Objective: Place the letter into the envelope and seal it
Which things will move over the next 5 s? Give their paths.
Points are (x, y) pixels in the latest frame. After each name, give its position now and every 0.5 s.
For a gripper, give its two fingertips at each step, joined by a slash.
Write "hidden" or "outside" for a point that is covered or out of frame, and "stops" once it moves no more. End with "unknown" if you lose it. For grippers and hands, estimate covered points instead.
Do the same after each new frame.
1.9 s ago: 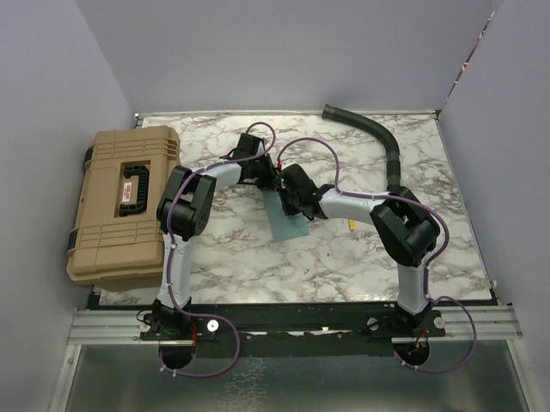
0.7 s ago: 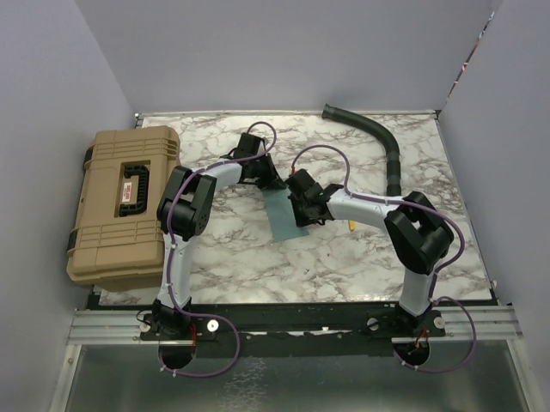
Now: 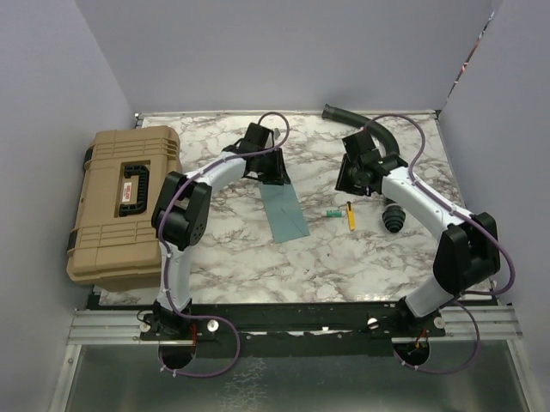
green and white glue stick: (334, 213) (334, 213) (333, 214) (332, 214) (325, 189) (312, 172) (307, 165) (307, 164) (306, 164) stops
robot's left gripper: (284, 182)/(290, 181) (267, 168)/(285, 167) (257, 168)/(279, 168) (255, 168)/(280, 168) (274, 173)/(296, 176) (304, 158)/(312, 160) (308, 158)/(313, 161) (310, 167)/(313, 169) (311, 170)/(312, 170) (311, 170)/(312, 171) (310, 159)/(315, 161)
robot's right gripper: (338, 188)/(347, 191) (335, 195)/(343, 201) (335, 207)/(342, 215) (337, 213)/(340, 218) (332, 187)/(334, 188) (309, 156)/(311, 156) (307, 156)/(308, 156) (306, 154)/(308, 154) (303, 154)/(311, 152) (304, 144)/(312, 144) (305, 141)/(305, 141)

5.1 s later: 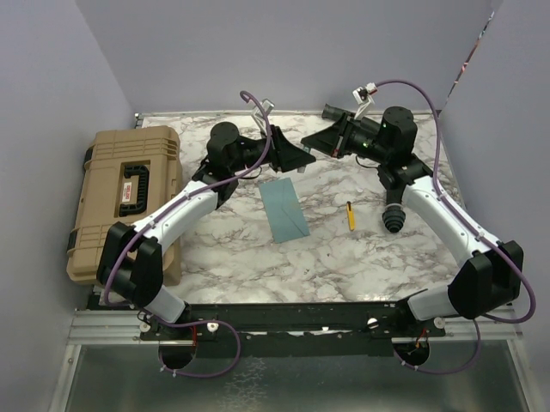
green and white glue stick: (303, 161) (304, 162) (299, 158) (289, 154) (288, 158) (288, 159) (294, 165) (297, 166) (297, 161) (298, 158) (302, 160)
robot's left gripper: (311, 155)/(314, 157) (312, 162)/(313, 163) (304, 151)/(305, 152) (295, 150)/(296, 151) (294, 156)/(295, 156) (294, 156)/(296, 156) (302, 165)/(303, 165) (306, 158)/(307, 159) (304, 151)/(306, 152) (305, 153)/(306, 154) (310, 160)/(310, 161)
robot's right gripper: (304, 141)/(305, 141) (304, 149)/(304, 148) (298, 130)/(307, 129) (286, 140)/(297, 142) (290, 140)/(292, 140) (284, 143)/(289, 144) (294, 152)/(294, 151) (292, 133)/(300, 131) (293, 134)/(305, 137) (297, 139)/(298, 139) (300, 145)/(299, 141)

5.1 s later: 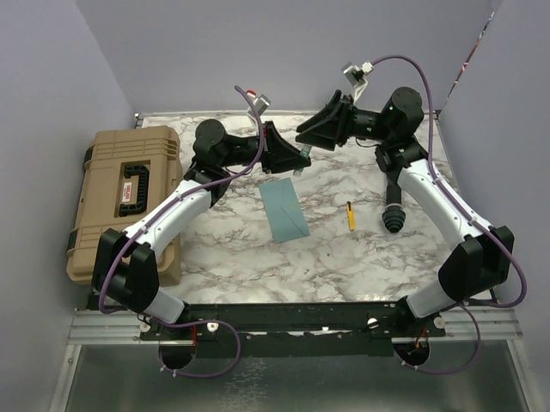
green and white glue stick: (302, 161) (304, 147) (301, 152) (297, 157) (293, 146) (290, 142) (288, 142) (288, 143) (289, 144) (291, 147) (293, 148)
robot's left gripper: (310, 159)/(310, 160) (311, 145)/(311, 145) (309, 144)/(310, 144) (307, 154)/(307, 156) (305, 142)/(306, 143) (295, 136)/(297, 137) (297, 139)/(298, 140) (305, 150)/(306, 151) (296, 138)/(298, 139) (298, 143)/(300, 144) (303, 141)/(304, 143)
robot's right gripper: (297, 136)/(297, 128) (300, 124)/(310, 128) (302, 130)/(303, 131) (299, 141)/(299, 140) (282, 133)/(288, 130) (282, 127)/(289, 128) (287, 130)/(287, 130) (285, 133)/(289, 126) (279, 123)/(287, 123) (284, 129)/(285, 129) (290, 129)/(304, 116)

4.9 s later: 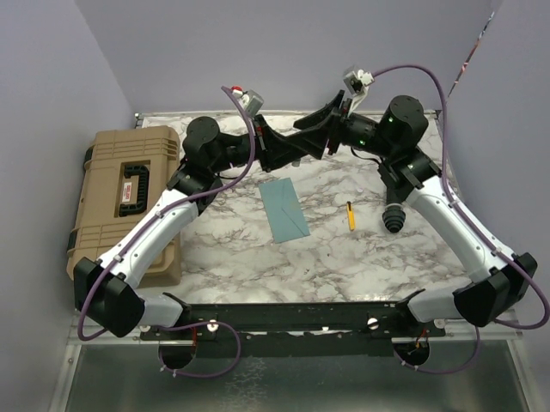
green and white glue stick: (297, 153) (278, 127) (277, 126) (273, 124) (270, 121) (274, 133) (280, 158) (282, 172) (279, 174) (254, 164) (248, 162)
robot's left gripper: (304, 147)/(305, 148) (284, 125)/(286, 124) (282, 123)/(284, 122) (278, 122)/(280, 121) (277, 120)/(279, 119) (271, 128)/(286, 120) (284, 158)/(287, 156) (288, 171)/(293, 167) (288, 175)/(290, 174) (252, 159)/(255, 158) (251, 161)/(254, 160)
robot's right gripper: (287, 137)/(294, 124) (291, 144)/(308, 133) (275, 143)/(293, 132) (277, 131)/(278, 130) (271, 133)/(277, 128) (278, 143)/(280, 141) (285, 164)/(285, 161) (288, 175)/(288, 172) (286, 181)/(292, 164) (332, 182)/(347, 180) (353, 190)/(368, 192)

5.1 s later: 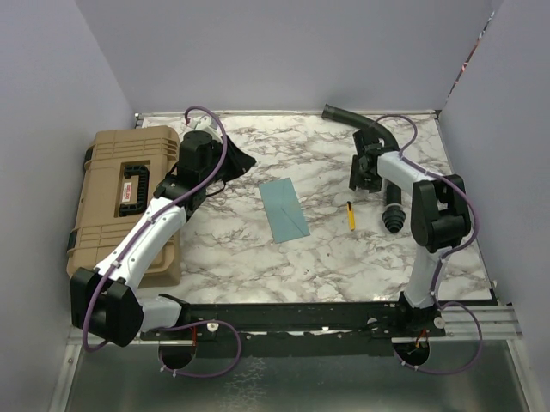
green and white glue stick: (248, 162) (250, 163) (264, 149) (283, 142) (291, 142) (291, 143) (291, 143) (291, 143) (291, 141) (292, 137) (292, 132)
small white glue cap: (359, 190) (359, 190) (338, 150) (319, 142) (310, 144) (306, 145) (306, 144) (304, 143) (303, 142) (303, 137) (303, 132)
robot's left gripper: (251, 161)/(254, 160) (253, 162)/(256, 161) (268, 148)/(271, 147) (288, 137)/(290, 135) (295, 140)/(296, 139) (295, 140)/(297, 139) (295, 141)/(297, 140) (295, 141)/(297, 140) (296, 136)/(297, 135) (298, 129)/(299, 128) (300, 129)/(301, 129)
robot's right gripper: (356, 189)/(369, 191) (360, 191)/(364, 191) (344, 149)/(347, 149) (317, 143)/(318, 144) (310, 143)/(310, 143) (308, 141)/(308, 141) (308, 141)/(308, 141) (305, 142)/(306, 142) (304, 139)/(304, 140) (302, 131)/(301, 132) (302, 131)/(300, 133)

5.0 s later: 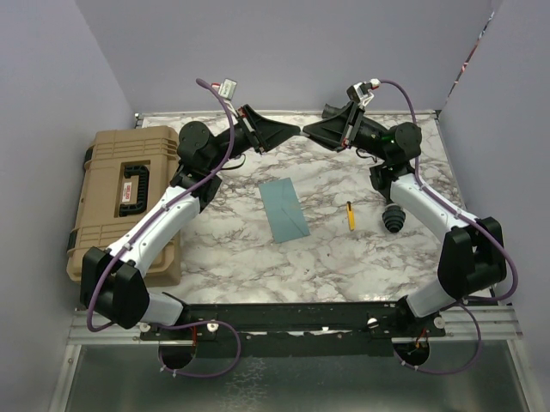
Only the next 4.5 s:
green and white glue stick: (292, 131) (293, 128) (297, 131) (307, 152) (325, 194) (326, 222) (337, 231) (341, 235) stops
small white glue cap: (303, 131) (303, 128) (308, 132) (321, 153) (334, 192) (335, 216) (343, 224) (346, 228) stops
robot's left gripper: (300, 129)/(301, 129) (301, 128)/(302, 128) (300, 123)/(302, 123) (284, 160)/(300, 157) (272, 171)/(291, 169) (271, 178)/(290, 176) (270, 183)/(290, 180) (260, 187)/(283, 183) (231, 180)/(259, 174) (184, 153)/(217, 144)
robot's right gripper: (302, 131)/(300, 133) (301, 129)/(299, 131) (300, 125)/(298, 126) (324, 147)/(324, 150) (336, 195)/(338, 198) (334, 214)/(340, 221) (335, 215)/(346, 225) (346, 203)/(359, 212) (374, 189)/(390, 197) (414, 164)/(443, 181)

